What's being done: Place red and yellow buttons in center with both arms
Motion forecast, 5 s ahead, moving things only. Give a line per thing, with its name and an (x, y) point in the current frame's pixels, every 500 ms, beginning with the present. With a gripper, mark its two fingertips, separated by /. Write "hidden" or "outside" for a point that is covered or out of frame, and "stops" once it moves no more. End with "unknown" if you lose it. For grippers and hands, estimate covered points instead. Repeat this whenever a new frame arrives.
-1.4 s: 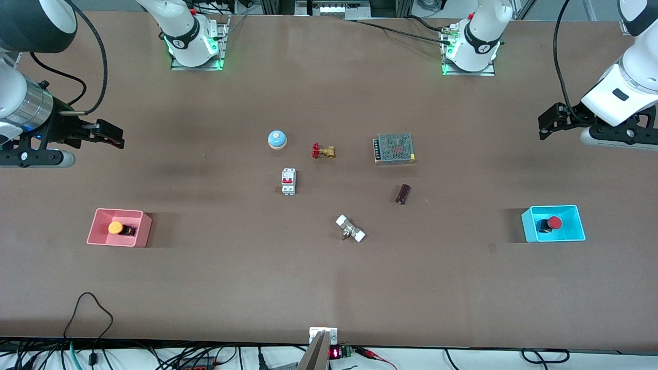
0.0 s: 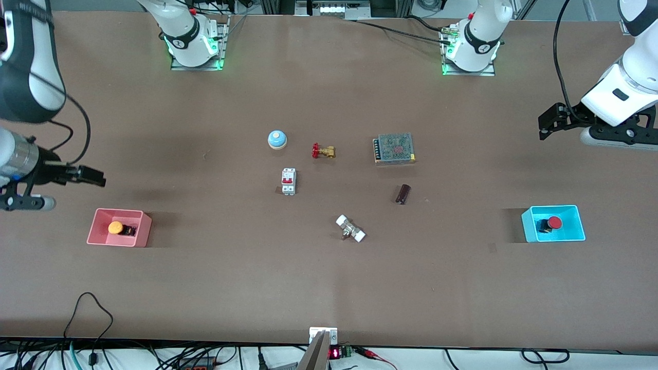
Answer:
yellow push button: (121, 228) (121, 228) (121, 228) (121, 228) (121, 228) (121, 228) (127, 225) (159, 210) (190, 195) (210, 186) (214, 187)
robot's left gripper: (542, 137)/(584, 141) (545, 155)/(586, 159) (548, 190)/(588, 192) (555, 237)/(589, 236) (547, 232)/(578, 233) (544, 226)/(573, 228) (540, 227)/(570, 229) (538, 227)/(562, 229) (542, 228)/(553, 229) (556, 221)/(567, 223) (492, 206)/(504, 208)
robot's right gripper: (67, 183)/(102, 184) (78, 212)/(111, 213) (87, 224)/(117, 225) (99, 228)/(128, 229) (105, 226)/(131, 227) (113, 228)/(127, 228) (113, 229)/(124, 229) (97, 204)/(110, 204) (186, 188)/(197, 188) (204, 188)/(215, 188) (209, 189)/(219, 189)

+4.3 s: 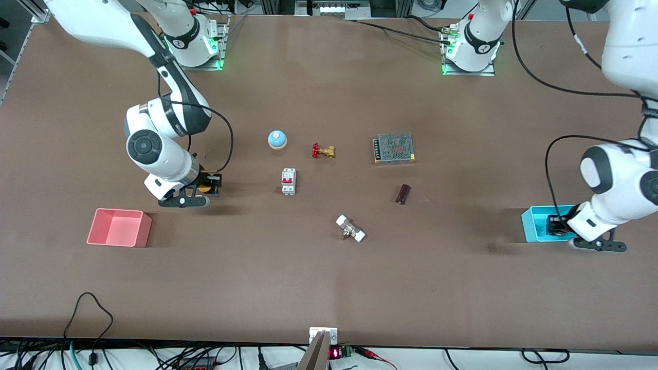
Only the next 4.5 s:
red push button: (555, 225) hidden hidden hidden hidden hidden hidden (440, 188) stops
robot's left gripper: (550, 229)/(561, 231) (528, 212)/(540, 213) (458, 199)/(469, 201) (433, 194)/(443, 195) (429, 192)/(448, 192) (430, 195)/(458, 195) (459, 199)/(491, 200) (490, 176)/(529, 179) (516, 151)/(559, 163) (533, 155)/(575, 165)
robot's right gripper: (202, 187)/(213, 187) (208, 189)/(218, 189) (213, 188)/(223, 188) (214, 188)/(224, 188) (211, 189)/(228, 189) (187, 200)/(215, 202) (112, 185)/(146, 187) (76, 150)/(115, 154) (68, 141)/(107, 146) (55, 130)/(94, 137)

